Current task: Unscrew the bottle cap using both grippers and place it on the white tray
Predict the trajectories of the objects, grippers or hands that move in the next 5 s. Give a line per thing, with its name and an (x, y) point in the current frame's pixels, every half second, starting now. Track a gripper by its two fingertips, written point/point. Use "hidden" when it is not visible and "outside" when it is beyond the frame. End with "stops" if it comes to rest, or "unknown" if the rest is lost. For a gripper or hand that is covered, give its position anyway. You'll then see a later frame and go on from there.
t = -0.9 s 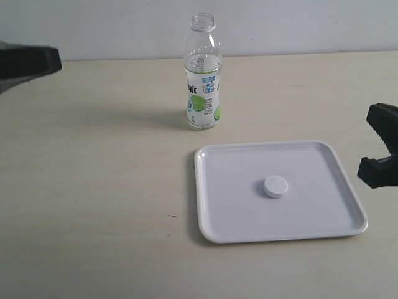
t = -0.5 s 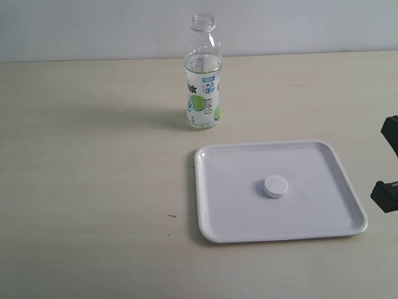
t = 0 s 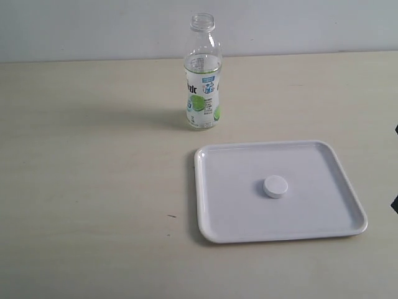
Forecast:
robot's right gripper: (391, 128)/(392, 128) (390, 129)/(391, 129) outside outside outside outside stops

